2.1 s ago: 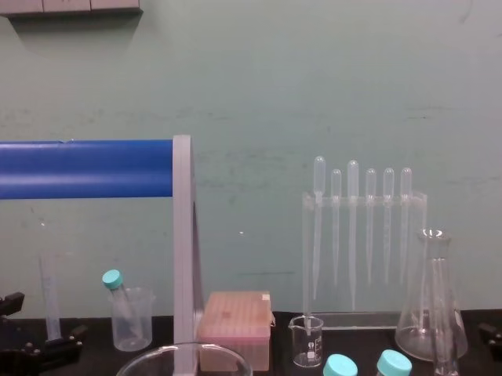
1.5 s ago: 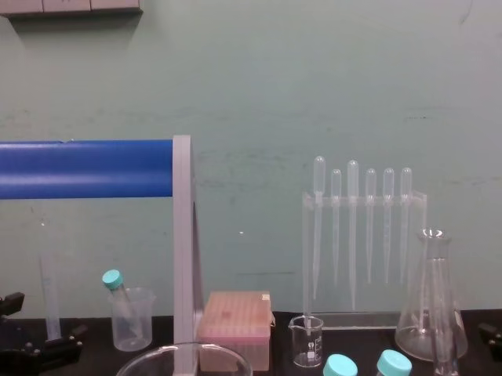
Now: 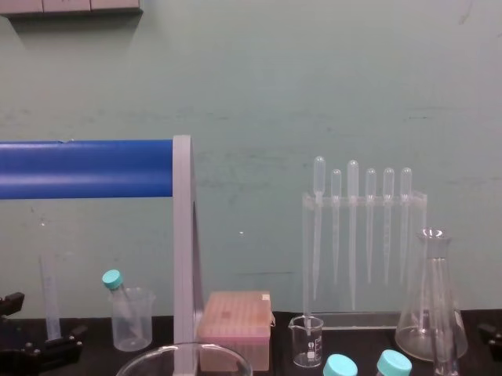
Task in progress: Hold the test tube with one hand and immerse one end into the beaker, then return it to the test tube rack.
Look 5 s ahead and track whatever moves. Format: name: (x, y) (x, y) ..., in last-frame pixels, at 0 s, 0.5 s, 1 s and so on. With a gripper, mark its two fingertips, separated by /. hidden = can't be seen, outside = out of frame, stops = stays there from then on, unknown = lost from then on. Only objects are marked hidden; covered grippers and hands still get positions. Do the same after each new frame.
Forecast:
glass test tube: (445, 360) (445, 360) (445, 360) (445, 360) (445, 360) (445, 360) (445, 360) (445, 360) (445, 360) (448, 358) (449, 351)
right gripper: (480, 330)/(500, 298) (495, 253)/(500, 234) (479, 190)/(500, 181) (450, 226)/(483, 217) (419, 286)/(458, 276) (408, 302)/(446, 292) (405, 303)/(435, 291) (405, 303)/(432, 291) (407, 300)/(424, 291) (412, 298)/(423, 292) (415, 290)/(422, 285)

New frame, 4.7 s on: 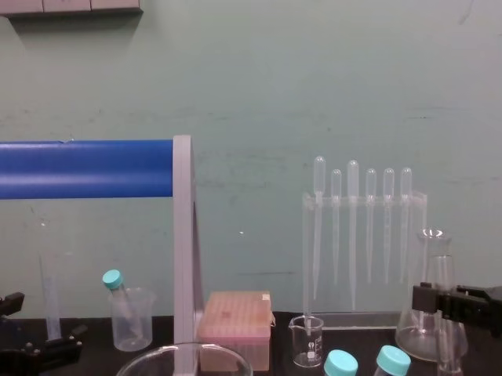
glass test tube: (449, 357) (449, 346) (446, 274) (440, 222) (422, 241) (423, 240) (423, 239) (423, 239) (372, 210) (308, 173) (228, 201)
right gripper: (414, 298)/(422, 292) (415, 285)/(422, 280) (420, 208)/(428, 204) (420, 152)/(427, 148) (401, 175)/(409, 170) (402, 173)/(409, 168) (402, 173)/(409, 168) (402, 172)/(409, 168) (355, 135)/(363, 132) (296, 89)/(304, 88) (207, 108)/(214, 107)

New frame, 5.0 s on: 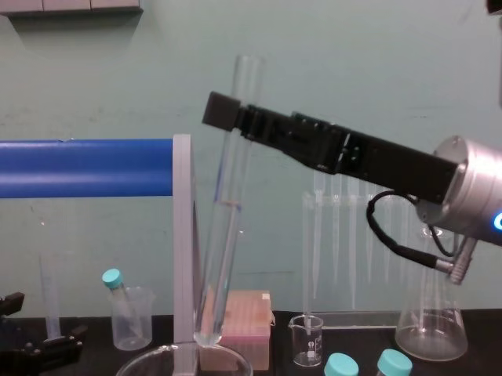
glass test tube: (228, 201) (193, 249) (173, 294) (177, 320) (177, 323) (177, 326) stops
right gripper: (207, 108)/(214, 107) (166, 167)/(172, 161) (138, 220)/(144, 211) (139, 250)/(144, 240) (138, 254)/(144, 243) (137, 258)/(143, 247) stops

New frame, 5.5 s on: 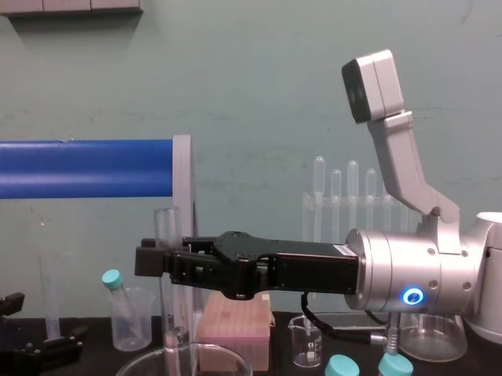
glass test tube: (177, 330) (177, 330) (177, 330) (177, 330) (177, 330) (177, 330) (177, 330) (177, 330) (184, 276) (261, 248) (356, 231)
right gripper: (136, 262)/(143, 251) (136, 262)/(143, 251) (136, 262)/(143, 251) (136, 262)/(143, 251) (136, 262)/(143, 251) (136, 262)/(143, 251) (136, 262)/(143, 251) (136, 262)/(143, 251) (153, 202)/(159, 194) (233, 173)/(239, 166) (327, 156)/(334, 149)

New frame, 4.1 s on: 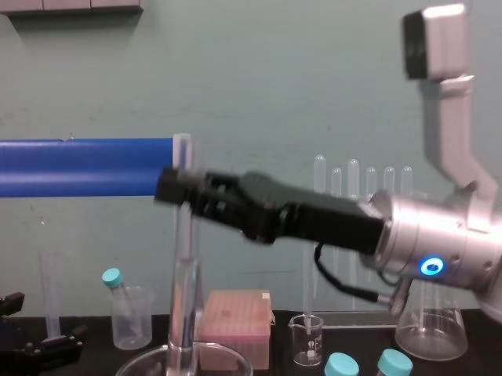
glass test tube: (186, 262) (280, 245) (375, 227) (455, 220) (476, 257) (471, 290) (457, 311) (448, 340) (443, 352) (441, 353) (434, 361)
right gripper: (158, 187)/(163, 179) (252, 170)/(258, 162) (346, 153)/(353, 145) (425, 146)/(433, 139) (445, 182)/(453, 175) (436, 216)/(444, 209) (421, 242)/(428, 235) (411, 273)/(418, 265) (405, 287)/(412, 278) (404, 287)/(412, 277) (399, 291)/(414, 273)

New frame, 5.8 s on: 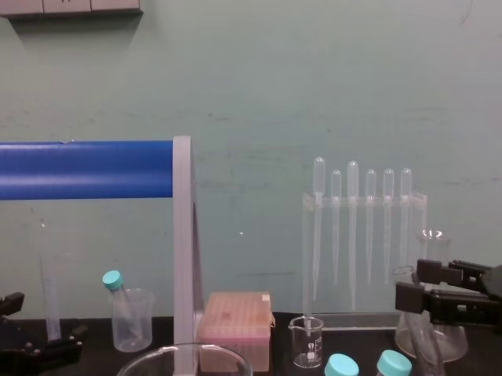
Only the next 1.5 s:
right gripper: (397, 296)/(418, 270) (445, 213)/(478, 200) (457, 257)/(500, 244) (453, 305)/(500, 289)

